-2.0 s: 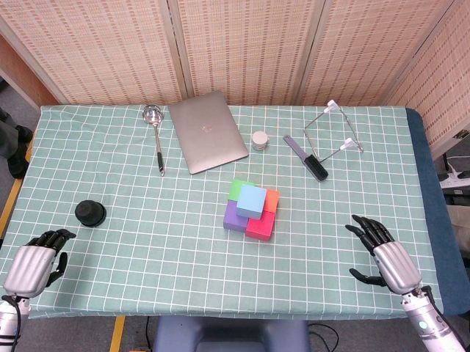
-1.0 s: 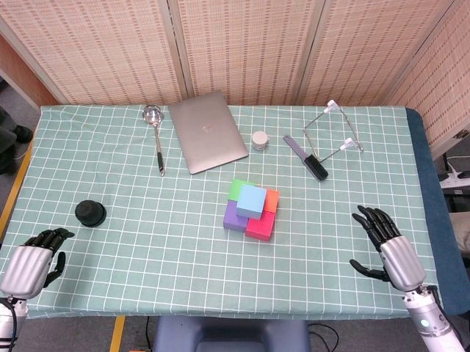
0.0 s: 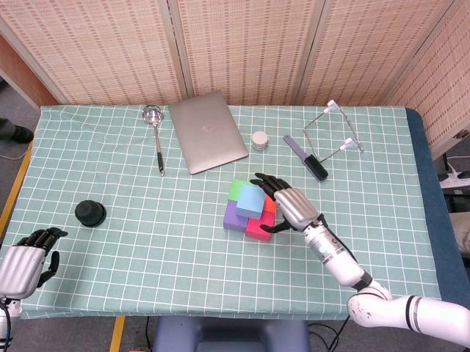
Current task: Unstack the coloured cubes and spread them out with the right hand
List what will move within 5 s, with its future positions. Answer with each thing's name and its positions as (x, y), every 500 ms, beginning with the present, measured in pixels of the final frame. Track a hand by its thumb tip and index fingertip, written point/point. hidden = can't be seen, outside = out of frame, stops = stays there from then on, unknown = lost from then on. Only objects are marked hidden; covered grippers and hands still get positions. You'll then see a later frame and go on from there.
light blue cube: (251, 202) (251, 202) (250, 204) (265, 207) (321, 229) (357, 245) (356, 239) stops
right robot hand: (261, 226)/(250, 180) (247, 225)/(237, 183) (243, 221)/(236, 190) (258, 219)/(254, 197) (313, 241)/(308, 217) (350, 258)/(343, 225) (331, 255)/(322, 213) (300, 254)/(289, 214) (275, 257)/(261, 220) (270, 254)/(258, 217) (267, 251)/(256, 219)

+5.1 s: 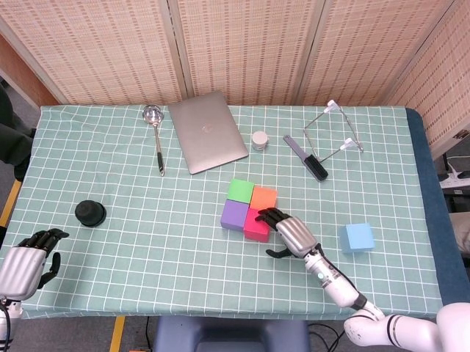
red cube: (257, 226) (257, 231) (257, 241) (256, 249) stops
orange cube: (263, 200) (268, 205) (268, 200) (267, 196) (267, 196) (267, 196) (270, 197) (280, 212) (292, 237) (305, 246) (313, 246)
right robot hand: (267, 251)/(256, 219) (267, 248)/(265, 235) (267, 253)/(268, 244) (265, 260)/(266, 251) (270, 242)/(267, 218) (272, 220)/(267, 187) (273, 212)/(269, 183) (284, 226)/(278, 199) (298, 252)/(289, 225) (307, 259)/(297, 225) (301, 248)/(290, 213)

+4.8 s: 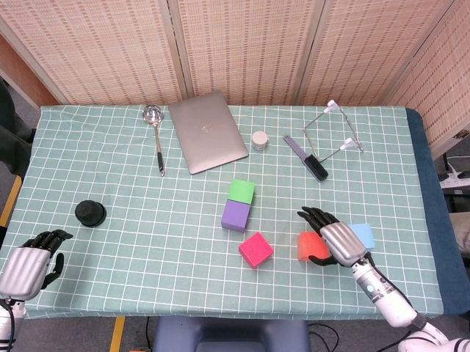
green cube: (241, 192) (241, 192) (241, 192) (234, 189) (225, 182) stops
purple cube: (235, 216) (235, 216) (235, 216) (235, 216) (232, 218) (231, 219) (231, 219) (231, 219) (231, 219) (230, 220) (217, 225)
right robot hand: (309, 257)/(297, 213) (289, 233)/(280, 213) (272, 223)/(260, 207) (258, 221)/(243, 200) (248, 218)/(232, 194) (255, 216)/(238, 200) (251, 224)/(239, 198) (244, 230)/(234, 191) (234, 233)/(224, 193) (230, 233)/(223, 204) (217, 239)/(210, 212)

